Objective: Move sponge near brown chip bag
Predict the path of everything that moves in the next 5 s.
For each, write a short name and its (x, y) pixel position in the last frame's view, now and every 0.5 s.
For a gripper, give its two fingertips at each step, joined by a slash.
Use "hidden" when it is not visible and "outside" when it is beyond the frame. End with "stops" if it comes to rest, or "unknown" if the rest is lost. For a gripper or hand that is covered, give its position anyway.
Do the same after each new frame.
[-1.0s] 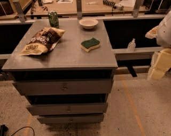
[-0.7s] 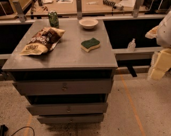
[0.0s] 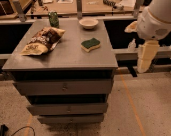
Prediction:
green and yellow sponge: (90, 45) (90, 45) (90, 45) (90, 45) (90, 45) (90, 45) (90, 45) (90, 45) (88, 48) (88, 48) (86, 47)
robot gripper: (141, 71)/(125, 31) (127, 61)/(109, 30) (114, 56)/(100, 32) (108, 54)/(98, 31) (103, 53)/(96, 31) (100, 53)/(95, 32) (96, 53)/(94, 33) (94, 53)/(93, 38) (92, 53)/(91, 41) (92, 52)/(90, 42) (89, 51)/(88, 42)

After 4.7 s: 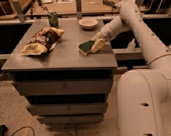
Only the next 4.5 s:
green and yellow sponge: (88, 48) (85, 46) (81, 45) (76, 44) (71, 43) stops
robot gripper: (91, 52)/(90, 42) (88, 51)/(88, 41) (83, 49)/(84, 40) (78, 48)/(79, 40) (72, 47)/(75, 39) (71, 47)/(74, 39) (71, 48)/(75, 38) (69, 48)/(76, 36) (67, 48)/(77, 33) (66, 48)/(77, 31)

